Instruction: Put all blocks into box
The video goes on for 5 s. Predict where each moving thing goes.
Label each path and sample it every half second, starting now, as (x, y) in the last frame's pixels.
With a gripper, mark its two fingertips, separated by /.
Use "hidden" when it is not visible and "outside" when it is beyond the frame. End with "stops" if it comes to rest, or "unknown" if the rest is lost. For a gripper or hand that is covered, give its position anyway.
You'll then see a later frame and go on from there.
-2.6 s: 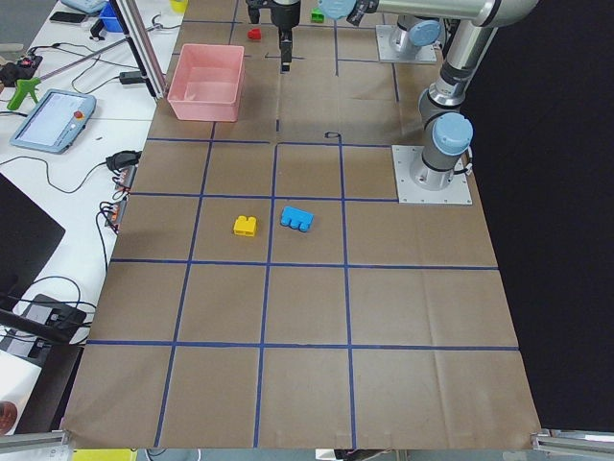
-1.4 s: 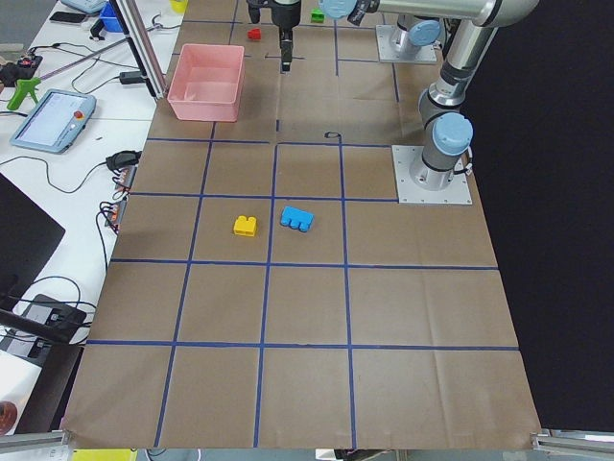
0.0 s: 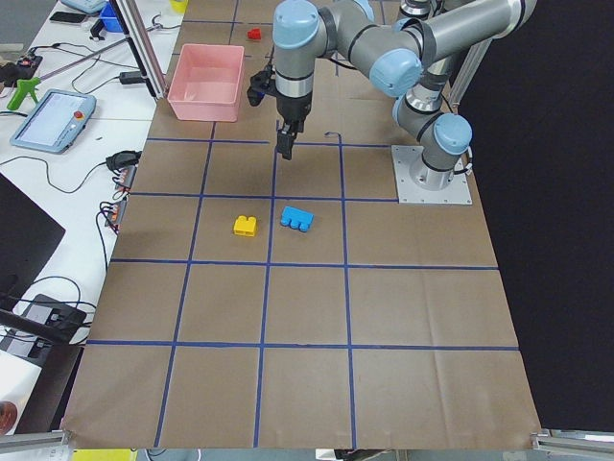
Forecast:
blue block: (296, 219) (296, 219) (296, 219) (296, 219) (296, 219) (296, 219) (297, 219) (297, 220) (298, 220) (297, 222) (270, 200)
robot's left gripper: (288, 160)/(299, 135) (299, 186)/(312, 160) (294, 201)/(304, 176) (283, 215)/(293, 192) (282, 221)/(292, 198) (287, 224)/(296, 202) (290, 225)/(299, 203) (291, 226)/(300, 204) (291, 225)/(298, 210) (291, 229)/(298, 214) (270, 222)/(278, 207)
robot's right gripper: outside outside outside outside outside outside (310, 8)/outside (315, 13)/(317, 2) (318, 16)/(320, 5) (321, 17)/(324, 6) (322, 19)/(325, 8)

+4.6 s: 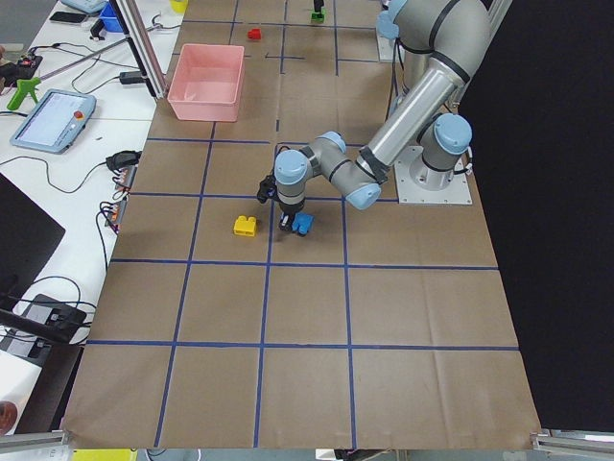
blue block: (296, 223) (260, 191) (232, 159) (223, 123) (215, 87) (212, 77) (215, 89) (216, 96) (216, 96) hidden hidden
green block: (318, 15) (318, 15) (317, 15) (317, 14) (317, 12) (316, 9) (314, 3) (314, 0) hidden hidden (223, 40)
robot's left gripper: (289, 229)/(295, 214) (259, 215)/(268, 200) (218, 166)/(225, 151) (200, 108)/(201, 94) (209, 77)/(207, 64) (209, 88)/(207, 76) (206, 88)/(204, 71) (203, 71)/(203, 52) (191, 88)/(196, 68) (181, 147)/(191, 125) (203, 210)/(216, 185)
robot's right gripper: (321, 18)/(324, 7) (322, 19)/(325, 8) (322, 18)/(324, 8) (322, 18)/(324, 9) (324, 18)/(325, 13) (324, 15)/(324, 13) (322, 10)/(322, 8) outside outside (253, 13)/(254, 12) (223, 45)/(223, 45)

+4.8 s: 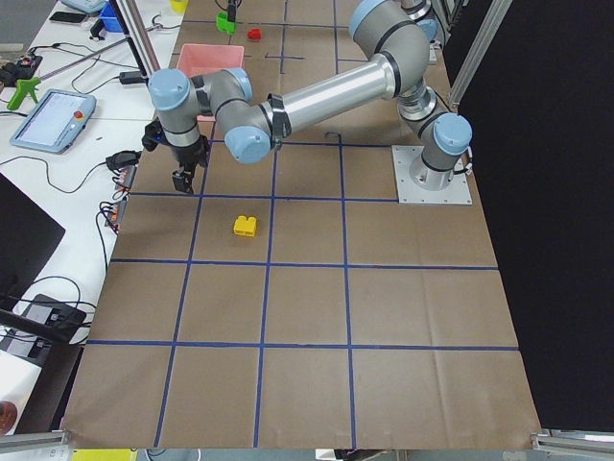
yellow block: (245, 226) (245, 226) (245, 226) (245, 226) (244, 226) (242, 225) (241, 225) (231, 205) (212, 164) (204, 110) (204, 96)
green block: (225, 23) (220, 66) (221, 83) (225, 84) (228, 85) (228, 85) (228, 85) (228, 85) hidden (228, 85) (228, 85)
robot's left gripper: (191, 191)/(204, 167) (222, 222)/(233, 197) (233, 226)/(244, 203) (236, 233)/(246, 210) (240, 234)/(250, 211) (243, 234)/(251, 215) (242, 232)/(248, 217) (230, 221)/(236, 206) (210, 177)/(215, 161) (204, 112)/(205, 98) (203, 81)/(201, 69)
robot's right gripper: (233, 33)/(233, 32) (216, 54)/(216, 53) (217, 55)/(217, 52) (219, 39)/(219, 32) (231, 4)/outside (242, 8)/outside (254, 24)/(251, 13) (257, 33)/(255, 23) (262, 37)/(261, 27) stops

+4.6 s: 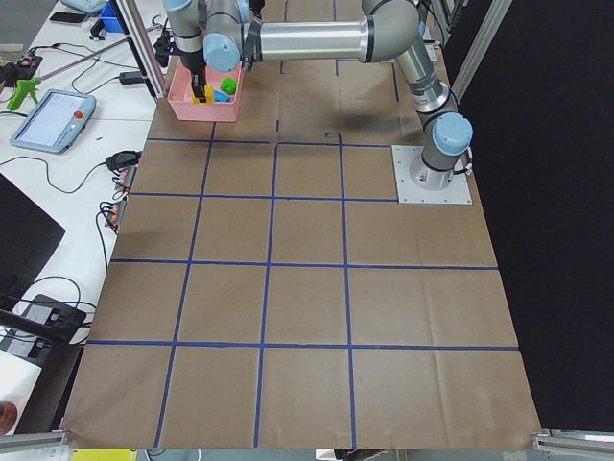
red block: hidden hidden hidden hidden hidden hidden (226, 44) (216, 45) (212, 74) stops
robot's left gripper: (204, 98)/(204, 84) (203, 82)/(201, 70) (204, 88)/(202, 75) (199, 76)/(197, 57) (203, 66)/(203, 46) (237, 72)/(240, 51) (260, 72)/(263, 51) (268, 75)/(271, 56) stops
robot's right gripper: (261, 37)/(260, 27) (262, 38)/(261, 31) (261, 37)/(261, 32) (255, 27)/(255, 23) (253, 14)/(252, 10) (250, 25)/(250, 22) (236, 46)/(237, 44) (223, 48)/(225, 48) (220, 47)/(224, 45) (236, 34)/(237, 28) (254, 9)/outside

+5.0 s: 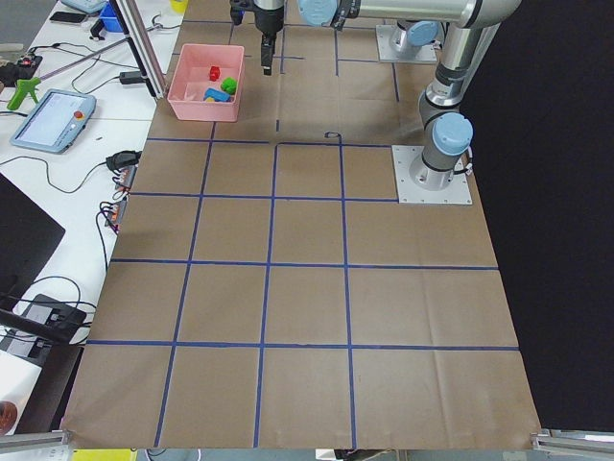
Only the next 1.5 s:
robot's right gripper: (253, 10)/outside outside outside outside

